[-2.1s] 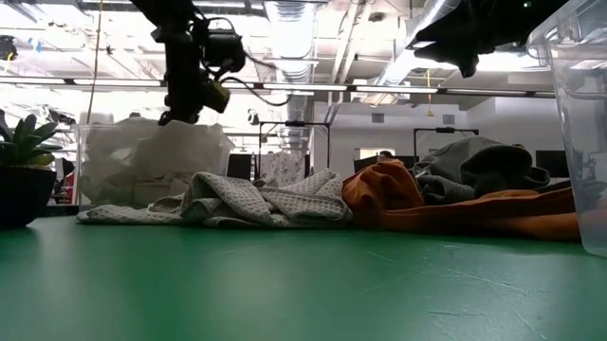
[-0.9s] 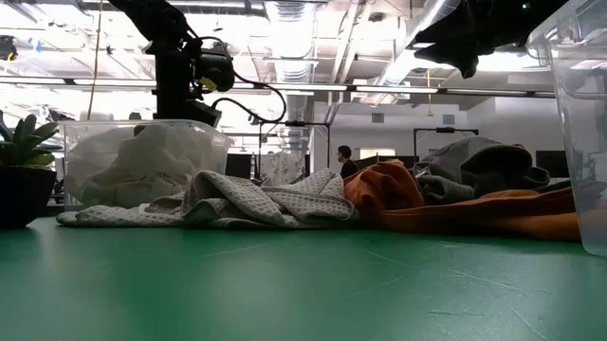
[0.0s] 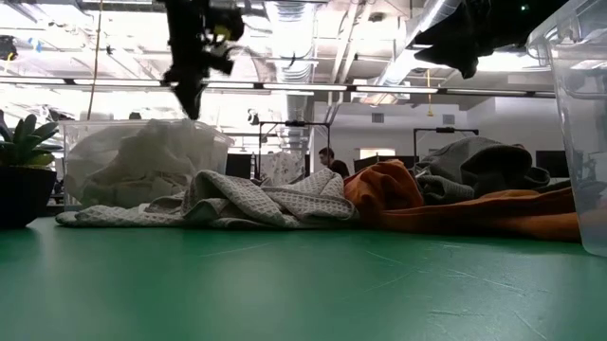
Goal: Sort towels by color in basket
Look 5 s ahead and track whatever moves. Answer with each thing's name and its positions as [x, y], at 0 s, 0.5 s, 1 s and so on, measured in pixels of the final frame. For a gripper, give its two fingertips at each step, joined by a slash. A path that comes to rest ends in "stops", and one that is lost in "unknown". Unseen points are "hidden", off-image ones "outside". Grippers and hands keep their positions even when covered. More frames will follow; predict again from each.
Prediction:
dark gray towel: [479, 170] [479, 170] [479, 170] [470, 160] [462, 150] [453, 140] [517, 129] [580, 118] [509, 59] [482, 20] hidden
robot's left gripper: [197, 117]/[194, 121] [251, 126]/[246, 124] [265, 125]/[265, 120] [289, 104]/[289, 106] [284, 125]/[283, 128] [258, 75]/[259, 77] [241, 70]/[244, 71] [236, 86]/[241, 86] [232, 92]/[236, 93] [223, 101]/[227, 102] [217, 106]/[222, 107]
robot's right gripper: [412, 41]/[412, 57] [412, 42]/[412, 57] [412, 73]/[413, 85] [467, 134]/[472, 133] [477, 188]/[480, 186] [457, 91]/[457, 91] outside outside outside outside outside

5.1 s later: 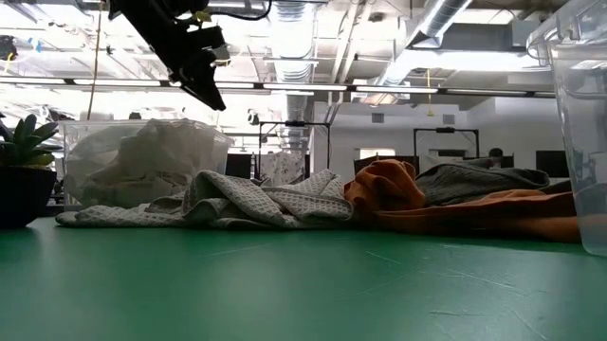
dark gray towel: hidden [541, 8] hidden [550, 43] [557, 57] [567, 73] [576, 83] [590, 149] [594, 201] stops
robot's left gripper: [217, 107]/[222, 108] [218, 106]/[222, 107] [218, 107]/[222, 108] [216, 108]/[220, 109] [212, 113]/[216, 113] [215, 112]/[218, 110] [222, 93]/[227, 88] [218, 75]/[221, 68] [214, 73]/[217, 63] [215, 71]/[216, 63] [221, 62]/[221, 56]

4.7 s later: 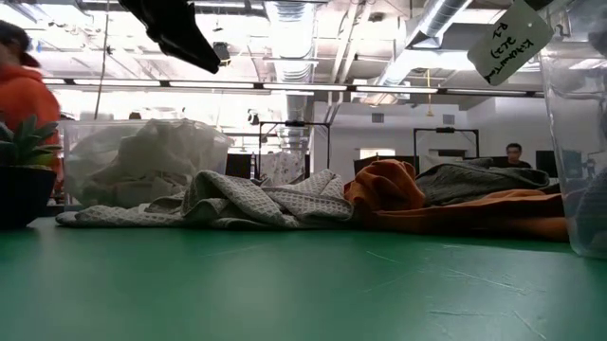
dark gray towel: [590, 199] [590, 199] [590, 199] [591, 206] [592, 211] [592, 208] [590, 200] [588, 194] stops
robot's right gripper: outside outside [549, 6]/[530, 44] outside/[580, 45] outside outside outside outside outside outside outside

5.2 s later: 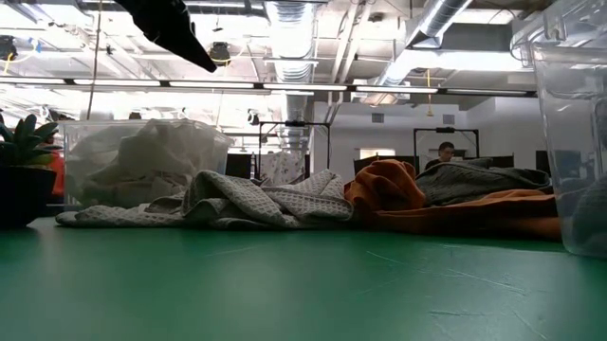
dark gray towel: [588, 194] [588, 194] [586, 191] [582, 188] [577, 178] stops
orange towel: [387, 192] [387, 192] [387, 192] [387, 192] [387, 192] [387, 192] [387, 192] [387, 192] [385, 196] [410, 161] [455, 103]
robot's left gripper: [214, 68]/[213, 68] [213, 69]/[212, 69] [211, 72]/[210, 71] [210, 72]/[209, 71] [211, 72]/[209, 71] [210, 72]/[209, 72] [211, 72]/[209, 71] [207, 75]/[206, 75] [196, 85]/[192, 85] [202, 79]/[199, 79] [210, 71]/[209, 71]
robot's right gripper: outside outside outside outside outside outside outside/[545, 15] [390, 105]/[389, 106] [391, 199]/[376, 185] [397, 148]/[397, 148] outside

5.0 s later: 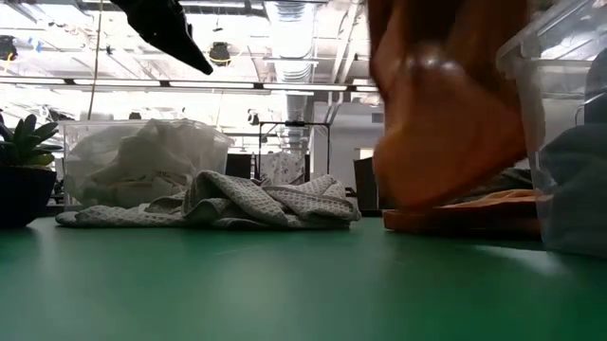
orange towel: [451, 102] [522, 113] [543, 136] [532, 127] [541, 121] [542, 119] [541, 119] [541, 121] [543, 117] [547, 72] [552, 27]
robot's left gripper: [210, 71]/[209, 70] [210, 71]/[209, 71] [210, 71]/[209, 71] [210, 71]/[209, 71] [210, 71]/[208, 71] [210, 71]/[208, 71] [207, 74]/[206, 74] [201, 79]/[199, 80] stops
robot's right gripper: outside outside outside outside outside outside [509, 32]/[508, 46] [507, 85]/[511, 94] [530, 111]/[530, 115] [529, 68]/[529, 68] outside

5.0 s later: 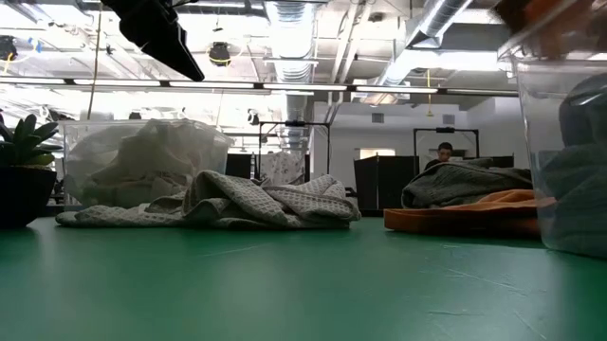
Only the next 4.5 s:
orange towel: [552, 24] hidden [595, 55] [585, 73] [574, 63] [570, 46] stops
robot's right gripper: outside outside outside outside outside [506, 21]/[493, 32] outside/[605, 7] outside [467, 9]/[473, 19] [435, 117]/[441, 111]

